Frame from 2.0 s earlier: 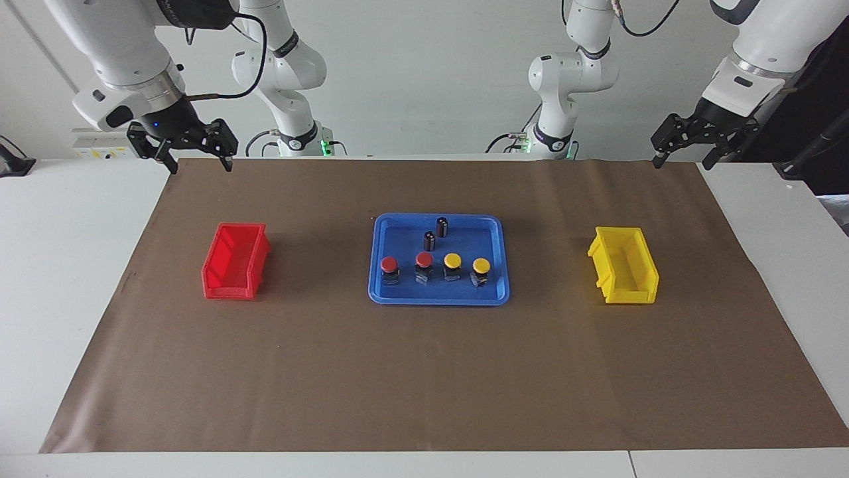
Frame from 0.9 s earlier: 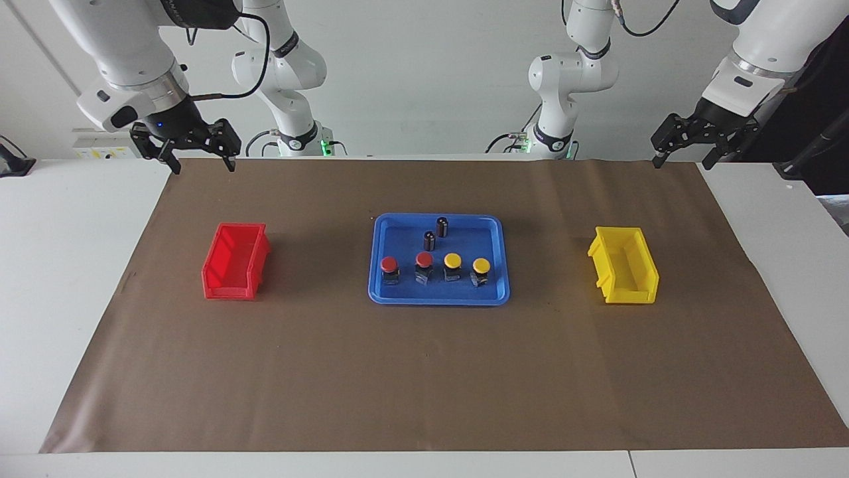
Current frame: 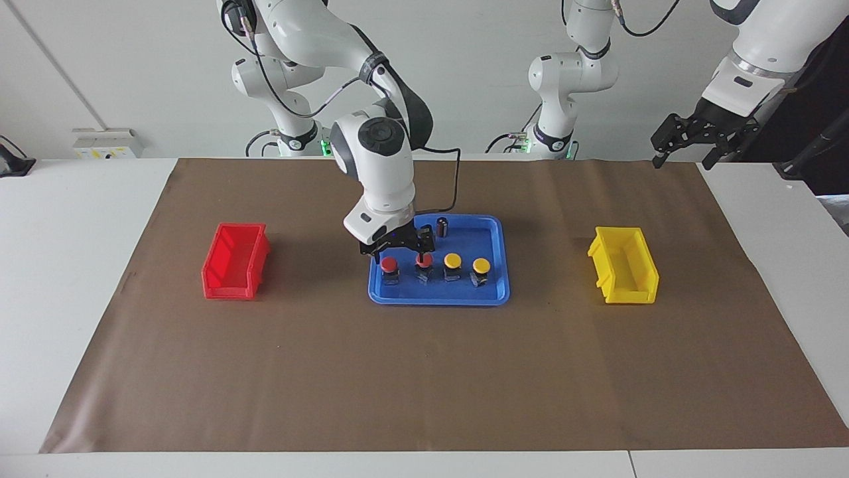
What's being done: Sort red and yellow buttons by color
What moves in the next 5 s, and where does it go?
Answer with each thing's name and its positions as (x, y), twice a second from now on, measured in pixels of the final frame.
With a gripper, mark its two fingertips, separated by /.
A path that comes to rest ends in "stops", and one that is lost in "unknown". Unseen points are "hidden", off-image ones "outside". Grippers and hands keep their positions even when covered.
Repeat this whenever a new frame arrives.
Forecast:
red button: (390, 270) (390, 270) (390, 270) (390, 270) (294, 237) (235, 226) (233, 236) (239, 242) stops
robot's left gripper: (660, 165)/(706, 166) (660, 165)/(706, 166) (660, 165)/(706, 166) (660, 165)/(706, 166) (659, 165)/(705, 166) (653, 158)/(700, 160) (655, 158)/(701, 158) (535, 219)/(573, 214) (483, 254)/(512, 249) (474, 259)/(502, 253) (474, 268)/(495, 263)
robot's right gripper: (380, 261)/(420, 260) (374, 264)/(407, 263) (375, 267)/(401, 266) (380, 270)/(397, 269) (304, 234)/(323, 232) (216, 225)/(234, 221) (220, 234)/(237, 231) (229, 242)/(246, 238) (213, 238)/(248, 230) (210, 224)/(253, 214) (209, 200)/(255, 192)

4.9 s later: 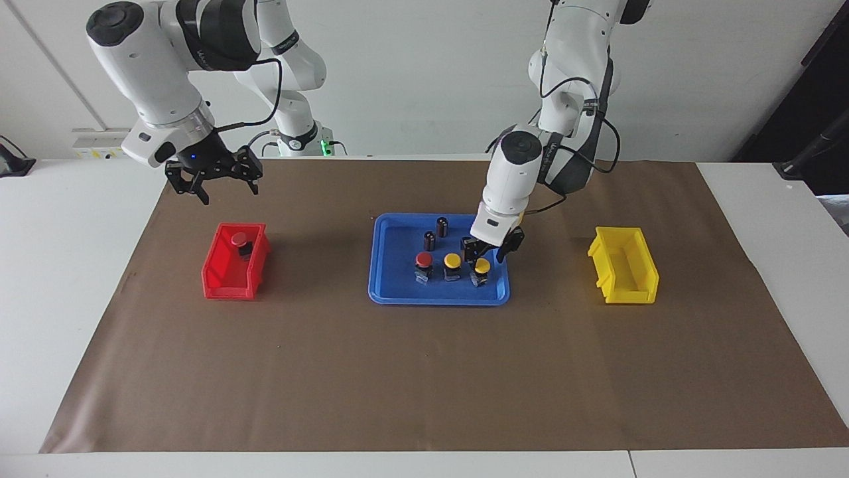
red button: (423, 267) (423, 267) (423, 267) (423, 267) (423, 267) (423, 267) (391, 252) (231, 243) (222, 251) (225, 258) (230, 266)
yellow button: (480, 271) (502, 257) (584, 251) (638, 247) (625, 249) stops
robot's left gripper: (472, 267)/(499, 261) (489, 256)/(505, 251) (621, 228)/(639, 226) (636, 241)/(653, 240) (618, 245)/(634, 245) (614, 247)/(640, 246) (658, 196)/(703, 193) (584, 217)/(626, 213) (457, 253)/(494, 248) (440, 261)/(476, 257) (435, 264)/(462, 258)
robot's right gripper: (208, 202)/(254, 193) (247, 203)/(292, 196) (380, 240)/(423, 239) (409, 269)/(448, 270) (406, 265)/(437, 267) (408, 264)/(434, 265) (378, 249)/(395, 248) (210, 233)/(230, 229) (219, 256)/(237, 251) (210, 260)/(228, 255) (218, 267)/(235, 261)

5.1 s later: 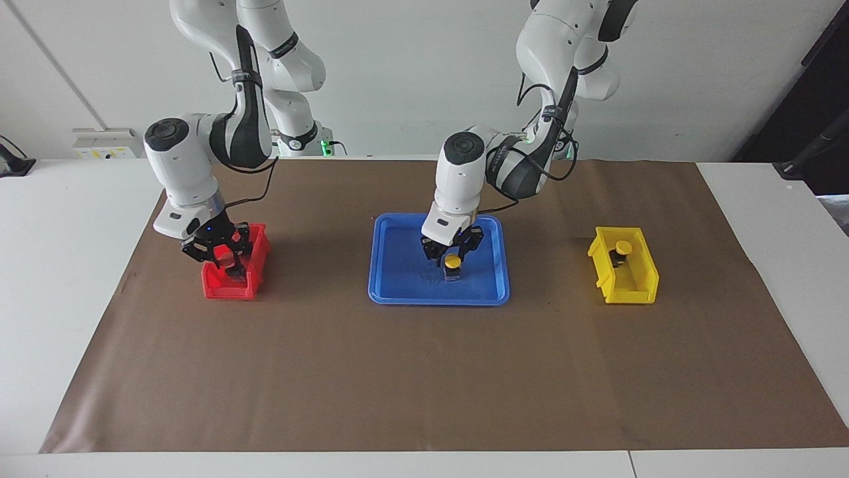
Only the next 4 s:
yellow button: (452, 267) (496, 273) (571, 269) (631, 272) (635, 271) (627, 274) stops
robot's left gripper: (438, 265)/(461, 260) (476, 274)/(492, 270) (588, 270)/(606, 268) (645, 270)/(662, 268) (629, 266)/(645, 265) (620, 269)/(637, 268) (619, 271)/(645, 269) (646, 241)/(688, 240) (648, 188)/(694, 189)
robot's right gripper: (219, 267)/(237, 262) (191, 251)/(234, 238) (150, 178)/(202, 172) (150, 170)/(202, 167) (170, 170)/(221, 168) stops

